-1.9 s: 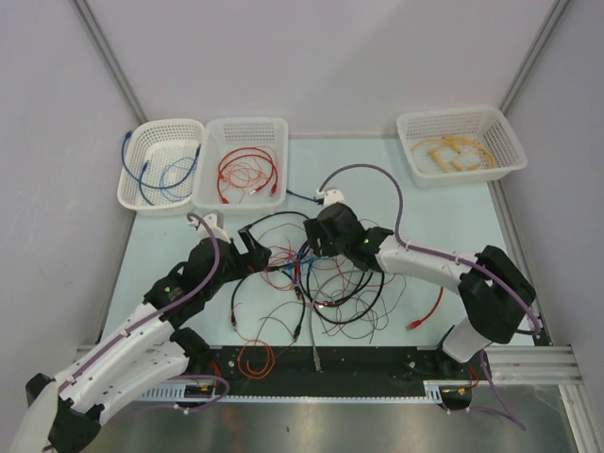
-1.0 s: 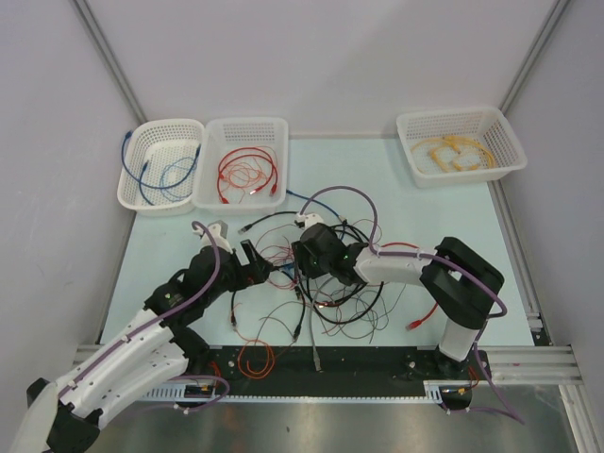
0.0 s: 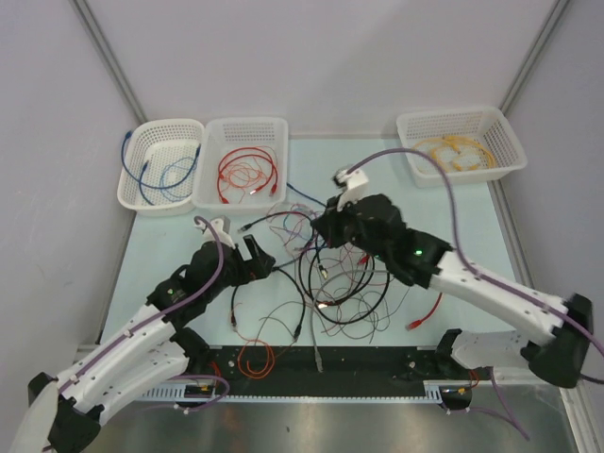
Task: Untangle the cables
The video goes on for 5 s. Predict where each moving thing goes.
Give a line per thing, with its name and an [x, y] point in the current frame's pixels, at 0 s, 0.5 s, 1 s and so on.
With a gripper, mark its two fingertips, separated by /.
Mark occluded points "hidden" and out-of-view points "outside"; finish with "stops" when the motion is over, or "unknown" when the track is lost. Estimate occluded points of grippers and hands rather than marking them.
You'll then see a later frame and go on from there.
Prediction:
thin red wire: [313, 240] [337, 237] [346, 233] [345, 231] [343, 233] [340, 246] [326, 234] [321, 221] stops
thin blue wire: [300, 226] [331, 230] [344, 228] [339, 227] [334, 227] [332, 238] [328, 241] [323, 235] stops
grey network cable: [323, 297] [336, 298] stops
robot's left gripper: [245, 265]/[273, 259] [261, 216]/[289, 214] [301, 234]/[320, 238] [316, 248]/[328, 270] [343, 256]/[344, 257] [341, 242]/[341, 242] [335, 216]/[335, 216] [336, 196]/[336, 196] stops
robot's right gripper: [313, 222]/[313, 222] [358, 224]/[358, 224] [363, 222]/[363, 222] [356, 222]/[356, 222] [353, 224]/[353, 224] [365, 218]/[387, 216] [350, 237]/[363, 232] [320, 242]/[330, 234] [316, 235]/[327, 227] [321, 233]/[335, 224] [318, 226]/[318, 226]

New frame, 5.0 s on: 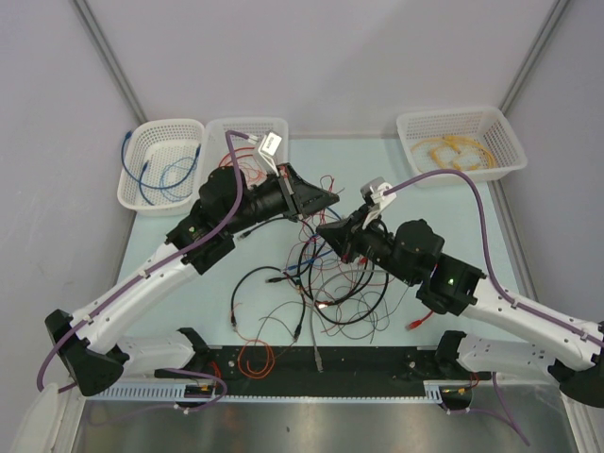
thin red wire: [321, 219] [352, 247] [347, 250] [347, 250] [345, 233] [336, 197] [323, 153] [316, 133] [316, 135] [310, 134] [275, 155]
thin blue wire: [323, 238] [347, 273] [344, 274] [342, 272] [340, 270] [340, 244] [344, 187] [336, 184] [337, 181] [335, 178] [296, 210]
robot's left gripper: [338, 197]/[338, 197] [291, 194]/[315, 199] [313, 211]/[331, 224] [336, 223]/[348, 235] [345, 230]/[345, 230] [264, 133]/[264, 133] [218, 60]/[218, 60] outside outside outside [193, 30]/[193, 30]
robot's right gripper: [318, 226]/[318, 226] [358, 228]/[358, 228] [354, 234]/[354, 234] [353, 234]/[353, 234] [355, 234]/[355, 234] [391, 225]/[391, 225] [422, 228]/[422, 228] [439, 247]/[439, 247] [459, 256]/[459, 256] [464, 264]/[464, 264] [430, 249]/[451, 260]

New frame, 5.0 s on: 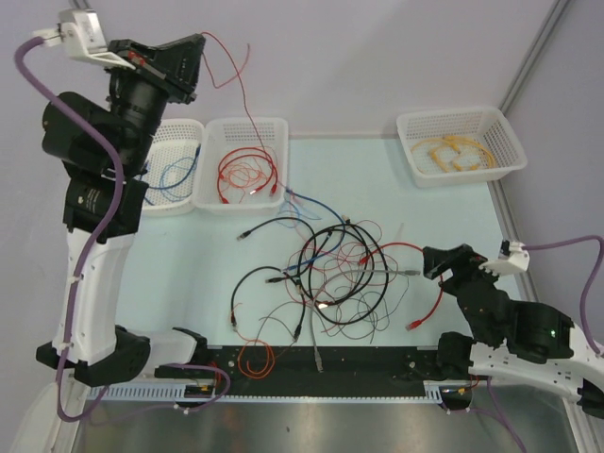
thin red wire: [274, 156] [250, 168] [310, 185] [311, 191] [315, 197] [384, 205] [371, 186] [373, 188] [379, 193] [380, 196] [388, 194]
thin blue wire: [294, 211] [249, 186] [325, 237] [324, 240] [326, 240] [394, 230] [358, 229] [365, 229] [375, 235] [376, 238] [365, 234]
robot's left gripper: [199, 34]/[199, 34] [258, 60]/[258, 60] [288, 76]/[288, 76] [299, 85]/[299, 85] [301, 93]/[301, 93] [256, 153]/[288, 156] [299, 206]/[320, 218] [342, 223]/[355, 247] [355, 231]/[368, 255] [375, 239]/[379, 246] [360, 249]/[360, 249]
robot's right gripper: [426, 248]/[451, 259] [360, 235]/[392, 230] [322, 211]/[351, 200] [308, 193]/[330, 184] [311, 178]/[311, 178] [376, 158]/[376, 158] [372, 169]/[372, 169] [373, 168]/[373, 168] [374, 169]/[374, 169] [372, 171]/[372, 171] [387, 171]/[387, 171]

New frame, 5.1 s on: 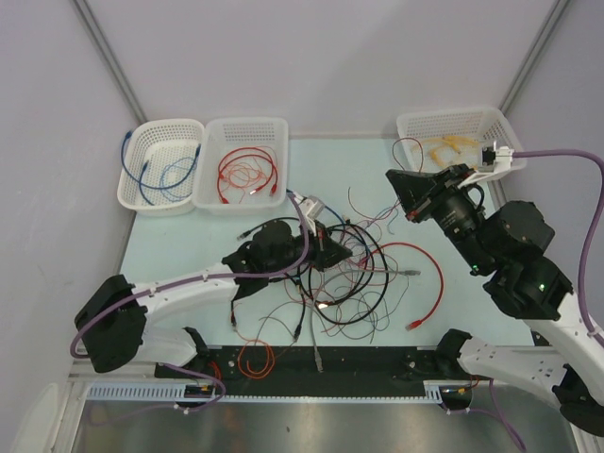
thin red wire: [389, 193] [382, 212] [376, 206] [370, 200] [365, 197] [329, 187] [274, 165] [260, 124] [247, 115] [241, 111] [236, 130]
thin blue wire: [363, 234] [340, 253] [350, 265] [361, 277] [363, 279] [363, 279] [362, 279] [349, 277] [339, 277] stops
robot's left gripper: [350, 251]/[350, 251] [325, 258]/[329, 259] [287, 237]/[314, 246] [317, 207]/[340, 237] [345, 205]/[362, 231] [340, 205]/[340, 205] [277, 101]/[277, 101] [235, 18]/[235, 18] outside outside outside
robot's right gripper: [390, 170]/[390, 170] [392, 179]/[392, 179] [401, 160]/[401, 160] [376, 164]/[376, 164] [364, 170]/[364, 170] [364, 173]/[390, 170] [374, 184]/[408, 185] [371, 192]/[406, 192] [356, 212]/[388, 208] [310, 225]/[337, 215] [325, 223]/[352, 213]

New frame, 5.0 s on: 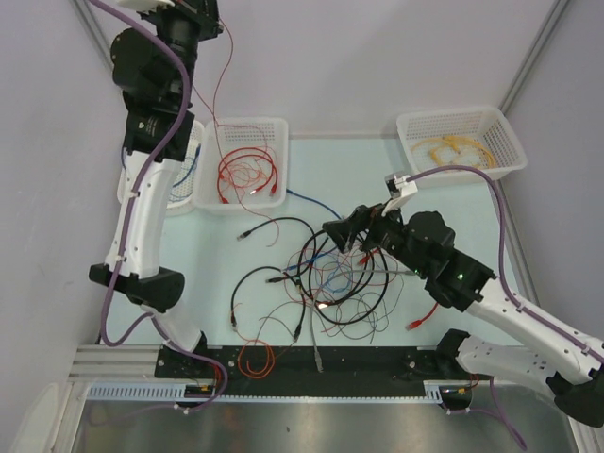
thin red wire: [236, 132] [238, 109] [259, 164] [250, 164] stops
thin blue wire: [337, 277] [337, 277] [337, 277] [337, 277] [337, 277] [337, 277] [337, 277] [330, 247] [314, 171] [308, 162] [323, 186]
robot's left gripper: outside outside [239, 72]/[239, 72] [221, 89]/[252, 80] [256, 119]/[293, 118] [295, 248]/[321, 254] [316, 274]/[332, 277] [324, 277]/[324, 277] [308, 182]/[308, 182] [290, 149]/[290, 149] [309, 176]/[309, 176]
robot's right gripper: [325, 223]/[352, 213] [335, 221]/[363, 215] [338, 224]/[366, 219] [338, 226]/[367, 222] [348, 224]/[377, 221] [362, 226]/[393, 225] [364, 232]/[395, 232] [365, 233]/[395, 233] [370, 227]/[399, 226] [365, 223]/[391, 219] [346, 194]/[368, 187]

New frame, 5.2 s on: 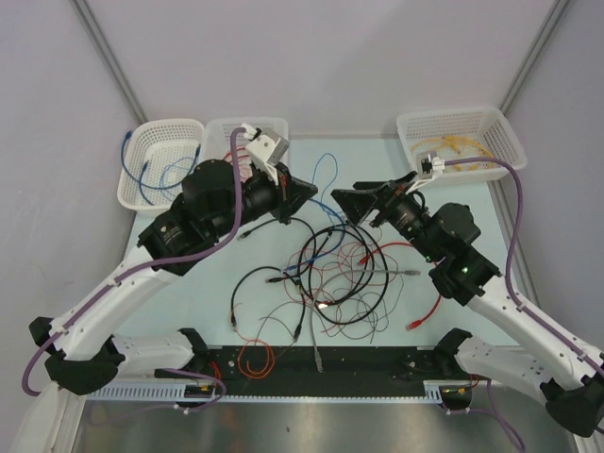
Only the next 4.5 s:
thin blue wire: [327, 193] [338, 206] [334, 197] [328, 176] [333, 179] [340, 183] [311, 167] [252, 164] [193, 160] [173, 169]
robot's left gripper: [317, 188]/[317, 188] [325, 202]/[325, 202] [300, 167]/[300, 167] [309, 159]/[309, 159] [318, 167]/[318, 167] [321, 189]/[321, 189] [272, 149]/[272, 149] [219, 112]/[219, 112] [170, 109]/[170, 109] [147, 134]/[147, 134]
robot's right gripper: [334, 190]/[355, 183] [327, 185]/[332, 184] [346, 196]/[355, 196] [346, 198]/[365, 188] [338, 186]/[356, 180] [353, 171]/[354, 171] [379, 190]/[382, 191] [378, 203]/[399, 209] [375, 212]/[398, 214] [364, 216]/[388, 219]

